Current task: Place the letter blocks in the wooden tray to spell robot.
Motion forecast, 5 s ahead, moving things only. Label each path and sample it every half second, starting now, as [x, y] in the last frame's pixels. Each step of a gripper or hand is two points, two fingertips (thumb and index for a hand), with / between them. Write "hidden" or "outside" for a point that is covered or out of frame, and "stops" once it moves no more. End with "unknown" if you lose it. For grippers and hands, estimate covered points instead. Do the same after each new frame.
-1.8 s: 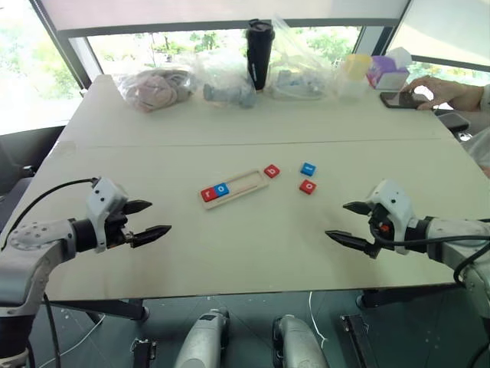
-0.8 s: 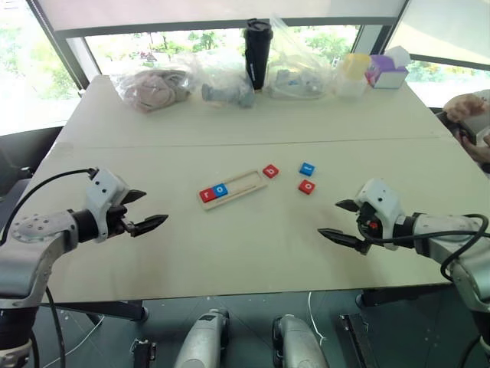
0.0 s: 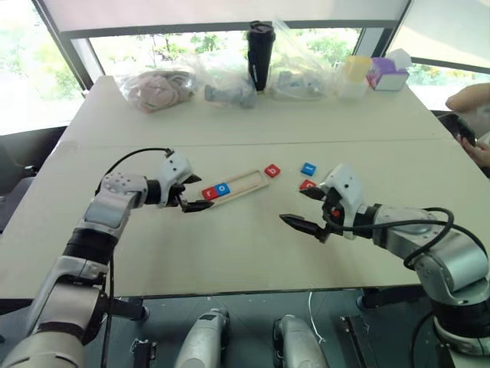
wooden tray: [234, 189] [235, 189] [238, 196] [239, 211] [237, 217] stops
red letter r block: [210, 194] [212, 195] [217, 198] [218, 210] [215, 215] stops
blue letter o block: [222, 189] [224, 191] [233, 194] [236, 208] [233, 213] stops
red letter b block: [273, 171] [273, 171] [271, 171] [272, 171] [269, 170] [266, 170] [264, 170] [265, 170] [299, 166] [313, 205] [309, 219]
black smartphone: [466, 131] [468, 133] [467, 132] [469, 132] [464, 128] [461, 126] [458, 124] [460, 124] stops
left gripper: [202, 179]/[214, 203] [214, 186]/[224, 209] [213, 189]/[222, 213] [215, 199]/[218, 226] [208, 200]/[209, 231] [183, 193]/[193, 225] [176, 192]/[192, 222] [178, 190]/[195, 220] [201, 195]/[214, 228] [203, 207]/[212, 242] [202, 212]/[209, 247]
right gripper: [299, 191]/[279, 215] [300, 194]/[279, 219] [305, 195]/[284, 218] [312, 200]/[291, 223] [282, 182]/[263, 209] [265, 172]/[248, 197] [265, 160]/[251, 178] [264, 161]/[256, 171] [302, 161]/[290, 165] [317, 203]/[305, 203] [331, 181]/[304, 190]
hand on the right: [464, 139]/[458, 136] [465, 140]/[459, 137] [464, 138]/[457, 136] [466, 138]/[458, 136] [462, 134]/[453, 133] [458, 133]/[450, 131] [455, 131]/[448, 129] [457, 131]/[450, 129] stops

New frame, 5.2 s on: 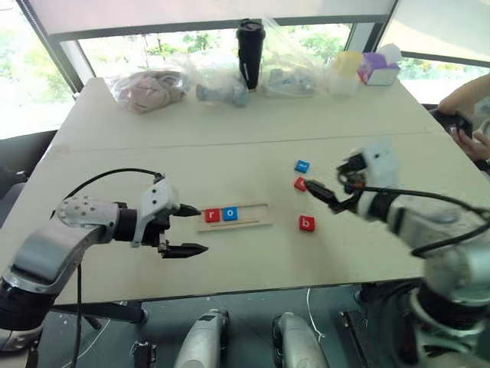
red letter r block: [212, 215] [214, 217] [214, 216] [212, 216] [214, 215] [211, 215] [206, 216] [202, 216] stops
blue letter o block: [230, 214] [230, 215] [231, 215] [229, 215] [230, 214] [228, 214] [222, 214] [216, 215] stops
red letter b block: [307, 223] [309, 225] [309, 225] [303, 216] [248, 210] [242, 214] [236, 213] [230, 213] stops
left gripper: [201, 213]/[208, 248] [203, 219]/[205, 257] [204, 221]/[209, 259] [194, 216]/[201, 254] [165, 211]/[175, 245] [168, 209]/[181, 243] [171, 208]/[184, 241] [173, 207]/[186, 240] [174, 205]/[188, 238] stops
right gripper: [337, 169]/[303, 182] [314, 210]/[306, 240] [311, 210]/[305, 240] [305, 209]/[301, 224] [248, 201]/[247, 218] [242, 205]/[243, 222] [235, 204]/[236, 221] [229, 203]/[231, 220] [230, 203]/[231, 220] [228, 187]/[228, 215] [242, 168]/[234, 195]

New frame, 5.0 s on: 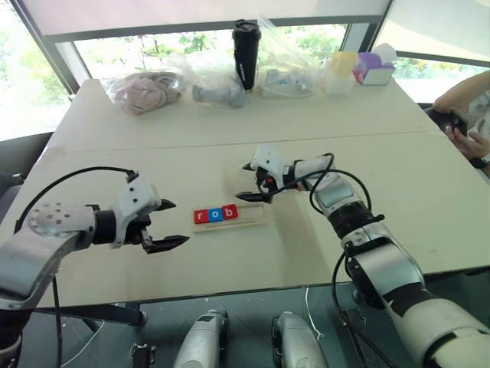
red letter o block: [299, 184] hidden [301, 184] [299, 183] [299, 183] [301, 182] [305, 202] [306, 225] stops
left gripper: [176, 205]/[190, 238] [176, 204]/[190, 236] [182, 201]/[196, 233] [213, 191]/[225, 225] [213, 188]/[226, 220] [213, 184]/[225, 217] [214, 198]/[226, 232] [216, 210]/[225, 245] [206, 215]/[214, 250] [209, 211]/[214, 248] [204, 211]/[211, 248]
right gripper: [242, 168]/[234, 195] [237, 177]/[231, 205] [260, 144]/[246, 169] [312, 171]/[290, 187] [308, 175]/[291, 186] [305, 178]/[293, 186] [310, 200]/[297, 202] [315, 222]/[293, 223] [325, 195]/[302, 219] [322, 203]/[316, 233] [309, 218]/[308, 236]

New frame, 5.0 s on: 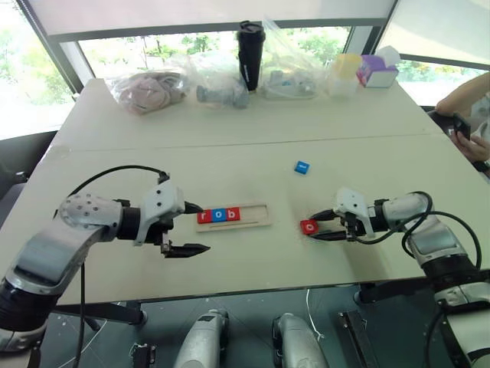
red letter o block: [309, 226] [261, 203] [246, 206] [247, 210] [246, 210] [245, 208] [244, 207] [242, 207] stops
left gripper: [204, 211]/[211, 248] [193, 208]/[201, 243] [191, 208]/[200, 243] [192, 210]/[202, 244] [193, 210]/[204, 244] [193, 210]/[205, 244] [193, 209]/[205, 243] stops
right gripper: [309, 218]/[308, 236] [265, 195]/[264, 212] [250, 198]/[249, 215] [250, 201]/[250, 218] [248, 201]/[249, 218] [247, 200]/[248, 216] [245, 198]/[248, 215] [242, 192]/[245, 214] [243, 178]/[245, 207] [247, 171]/[245, 198] [240, 173]/[240, 202]

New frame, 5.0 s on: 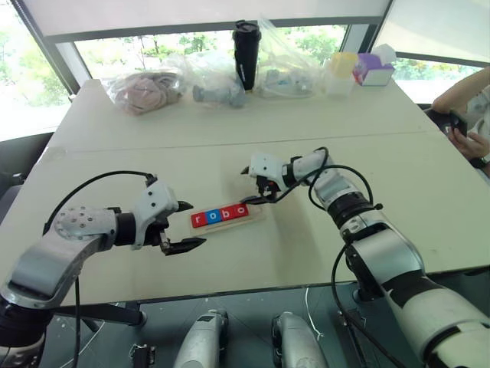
blue letter t block: hidden [299, 166] [299, 166] [298, 166] [295, 178] [297, 197] [299, 215] [302, 216] [303, 217] [301, 216] [283, 210]
left gripper: [194, 207]/[207, 239] [207, 182]/[220, 219] [217, 186]/[229, 219] [211, 184]/[222, 219] [210, 189]/[220, 225] [211, 198]/[220, 235] [213, 207]/[219, 245] [211, 208]/[217, 245] [208, 209]/[214, 247] [206, 210]/[213, 247] [204, 208]/[211, 245]
right gripper: [240, 173]/[240, 202] [315, 111]/[291, 125] [309, 155]/[291, 172] [301, 159]/[287, 174] [301, 173]/[289, 181] [304, 194]/[289, 199] [308, 215]/[289, 216] [313, 212]/[290, 220] [309, 205]/[302, 229] [305, 205]/[304, 231] [287, 202]/[286, 218]

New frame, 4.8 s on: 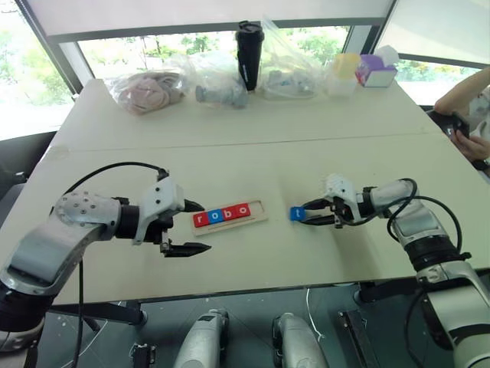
blue letter t block: [298, 214] [262, 205] [257, 205] [254, 206] stops
left gripper: [205, 209]/[211, 247] [202, 206]/[210, 242] [204, 208]/[214, 243] [208, 208]/[218, 243] [208, 206]/[220, 241] stops
right gripper: [302, 206]/[299, 222] [264, 195]/[266, 212] [259, 195]/[262, 212] [255, 197]/[259, 213] [254, 197]/[258, 213] [253, 197]/[257, 213] [254, 196]/[258, 213] [255, 197]/[259, 214] [258, 190]/[259, 209] [260, 180]/[259, 204] [261, 173]/[259, 201]

